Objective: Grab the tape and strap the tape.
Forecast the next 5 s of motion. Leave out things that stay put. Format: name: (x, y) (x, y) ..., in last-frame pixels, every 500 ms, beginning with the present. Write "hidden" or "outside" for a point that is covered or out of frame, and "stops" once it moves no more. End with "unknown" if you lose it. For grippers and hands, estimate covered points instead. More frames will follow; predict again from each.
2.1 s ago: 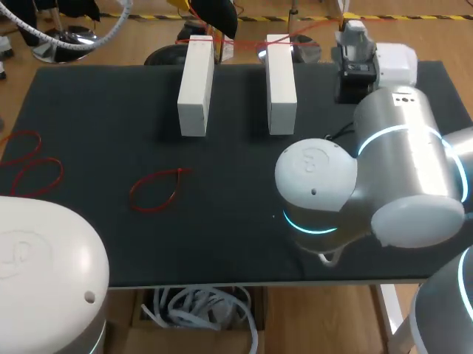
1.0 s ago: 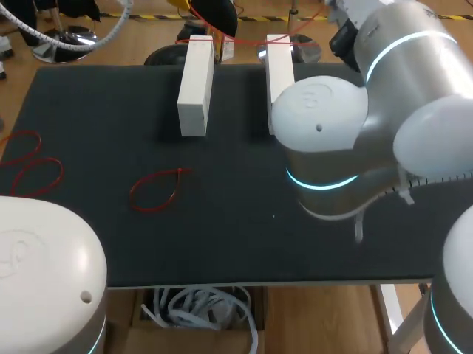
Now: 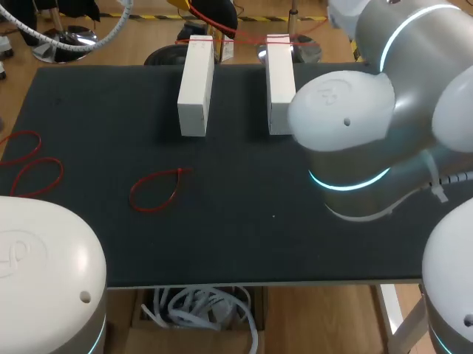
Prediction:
red zip tie: (260, 26) (260, 23) (258, 23) (256, 22) (251, 22) (247, 20) (244, 20) (242, 19) (239, 18) (237, 16) (235, 15)

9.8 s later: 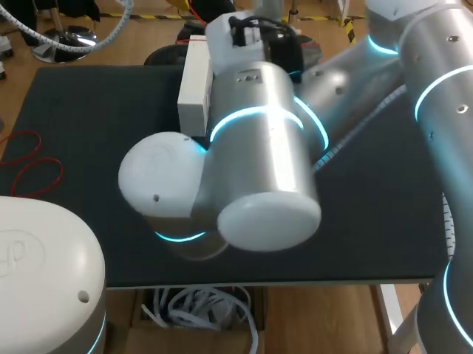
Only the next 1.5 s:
red zip tie: (228, 15) (228, 15) (209, 30) (156, 85)
robot's left gripper: outside outside (163, 15) (117, 69)

